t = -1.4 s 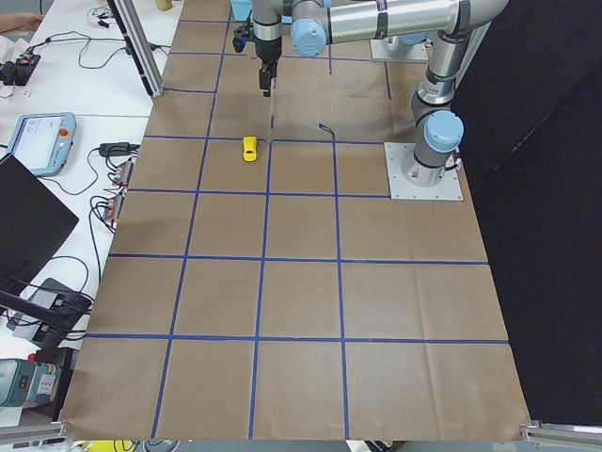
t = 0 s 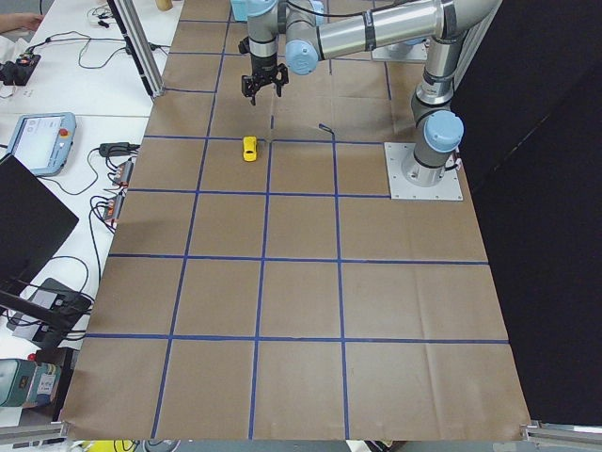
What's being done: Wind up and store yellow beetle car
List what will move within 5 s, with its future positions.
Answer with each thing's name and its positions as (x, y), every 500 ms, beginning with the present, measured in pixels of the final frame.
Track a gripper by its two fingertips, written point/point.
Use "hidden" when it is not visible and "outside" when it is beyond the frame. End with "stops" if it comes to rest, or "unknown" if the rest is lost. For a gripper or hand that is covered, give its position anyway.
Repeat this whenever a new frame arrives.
robot's left gripper: (253, 107)/(277, 99) (251, 113)/(275, 109) (244, 118)/(269, 116) (243, 127)/(267, 125) (246, 130)/(270, 128) (248, 134)/(272, 133) (241, 140)/(265, 141) (238, 145)/(261, 147) (241, 148)/(263, 149) (244, 149)/(256, 150) (243, 147)/(253, 148)

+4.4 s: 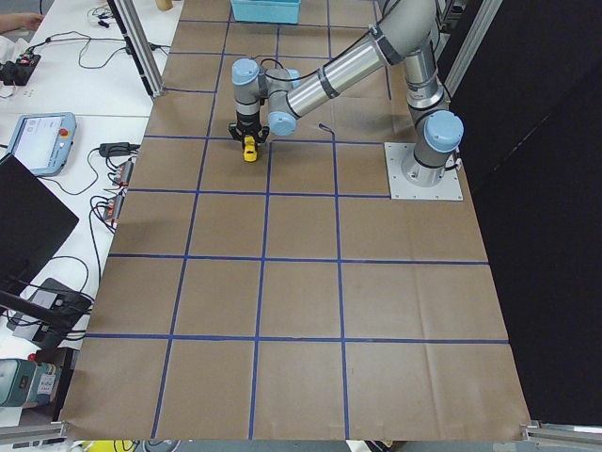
yellow beetle toy car: (249, 149) (248, 148) (248, 147) (249, 149) (249, 152) (249, 156) (248, 162) (248, 168) (249, 175) (251, 167) (252, 154)
robot's left gripper: (244, 149)/(257, 150) (243, 148)/(253, 149) (244, 147)/(254, 148) (244, 147)/(254, 149) (246, 152)/(256, 153) (245, 158)/(255, 159) (244, 163)/(254, 164) (244, 169)/(254, 170) (244, 176)/(255, 177) (242, 179)/(256, 180) (228, 167)/(251, 169)

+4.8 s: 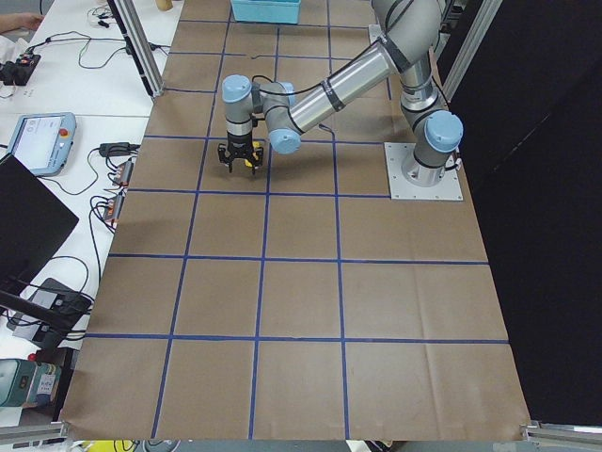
robot's left gripper: (234, 173)/(254, 175) (225, 160)/(248, 161) (234, 142)/(257, 142) (238, 122)/(262, 118) (242, 110)/(263, 102) (245, 103)/(261, 91) (253, 100)/(261, 84) (257, 103)/(261, 85) (260, 107)/(263, 89) (262, 111)/(264, 93) (268, 106)/(269, 88)
robot's right gripper: outside outside outside outside outside outside (276, 13)/(257, 11) (269, 18)/(250, 19) (266, 26)/(248, 27) (266, 33)/(248, 34) (261, 34)/(252, 34)

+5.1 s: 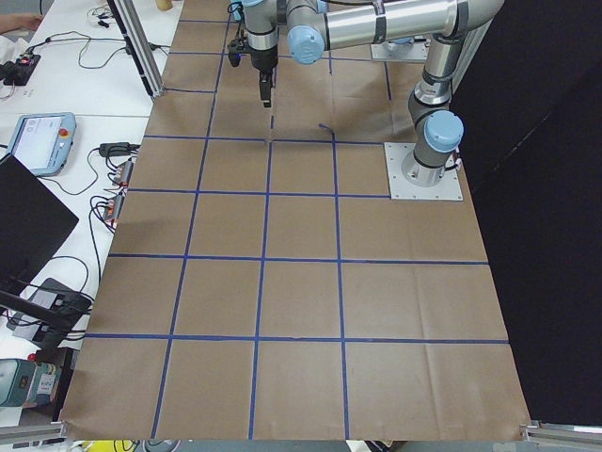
robot's left gripper: (268, 105)/(270, 87) (268, 98)/(267, 80) (279, 85)/(276, 67) (291, 77)/(288, 59) (294, 80)/(291, 62) stops
robot's right gripper: (261, 33)/(252, 33) (260, 16)/(250, 16) outside outside outside (273, 0)/outside (273, 7)/(274, 3) (272, 7)/outside outside outside outside

